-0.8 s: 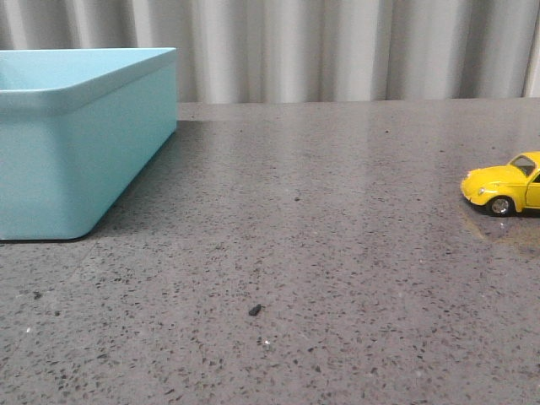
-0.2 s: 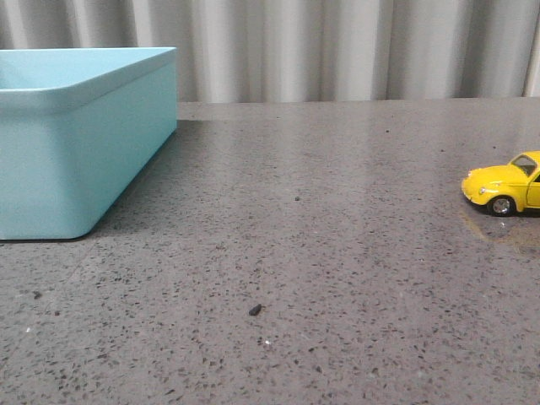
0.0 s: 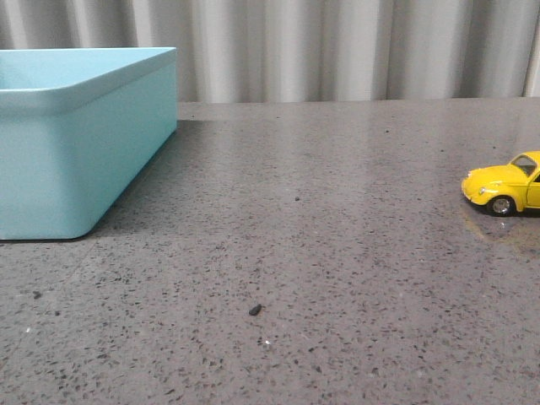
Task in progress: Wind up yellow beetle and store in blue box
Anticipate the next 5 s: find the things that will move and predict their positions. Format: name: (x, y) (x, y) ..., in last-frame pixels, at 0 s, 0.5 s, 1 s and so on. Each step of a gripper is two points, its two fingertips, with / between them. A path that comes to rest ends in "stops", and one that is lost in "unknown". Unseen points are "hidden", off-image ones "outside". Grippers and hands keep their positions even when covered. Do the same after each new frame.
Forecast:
robot's right gripper: outside outside outside outside outside outside outside outside (538, 60)/(538, 60) outside (528, 147)/(528, 147)

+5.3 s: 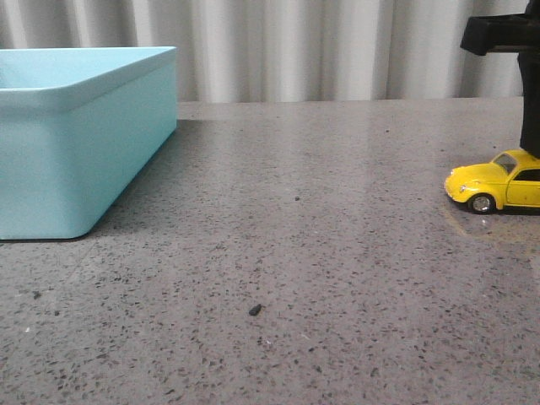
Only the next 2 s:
yellow toy beetle car: (501, 182) (506, 184) hidden hidden (399, 179)
robot's right gripper: (520, 152)/(521, 152) (535, 166)/(535, 166) outside outside outside

